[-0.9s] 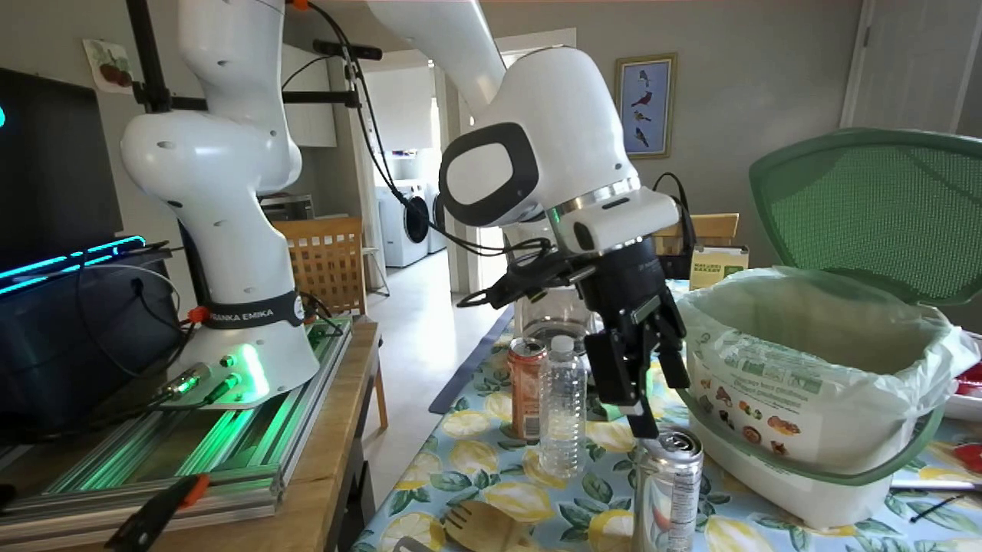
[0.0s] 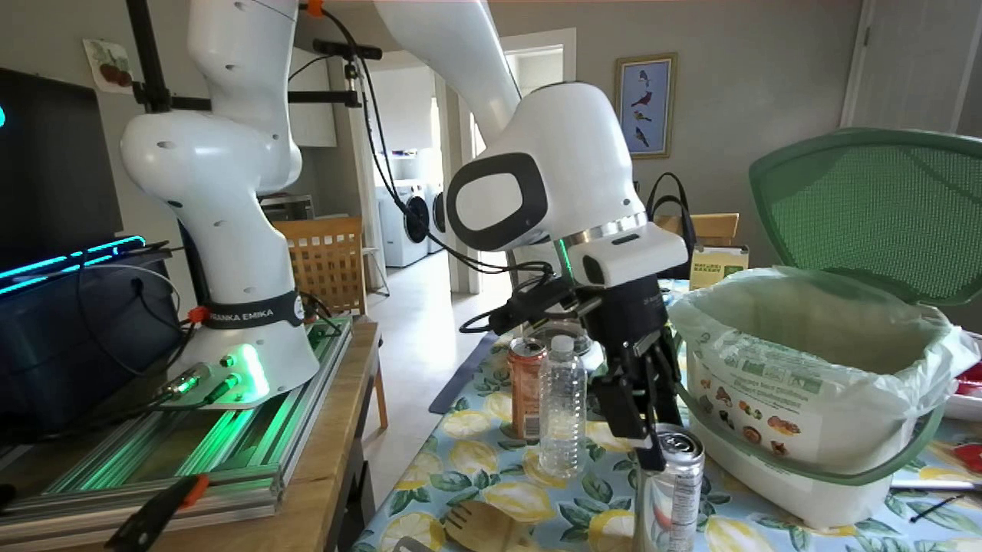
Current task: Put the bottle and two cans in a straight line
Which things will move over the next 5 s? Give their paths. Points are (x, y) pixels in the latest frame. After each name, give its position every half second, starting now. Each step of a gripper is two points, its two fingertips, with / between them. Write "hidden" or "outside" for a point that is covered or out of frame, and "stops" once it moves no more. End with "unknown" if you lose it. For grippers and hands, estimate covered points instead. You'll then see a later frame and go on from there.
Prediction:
silver can: (669, 497) (669, 494) (651, 484) (632, 474) (615, 464) (604, 458) (601, 454) (605, 451) stops
gripper: (654, 465)/(671, 434) (653, 458)/(670, 428) (642, 447)/(658, 419) (619, 434)/(636, 409) (605, 424)/(623, 401) (594, 417)/(612, 395) (590, 415)/(609, 393) (584, 411)/(614, 381) (589, 404)/(619, 373) (588, 371)/(619, 340) (566, 303)/(592, 273)

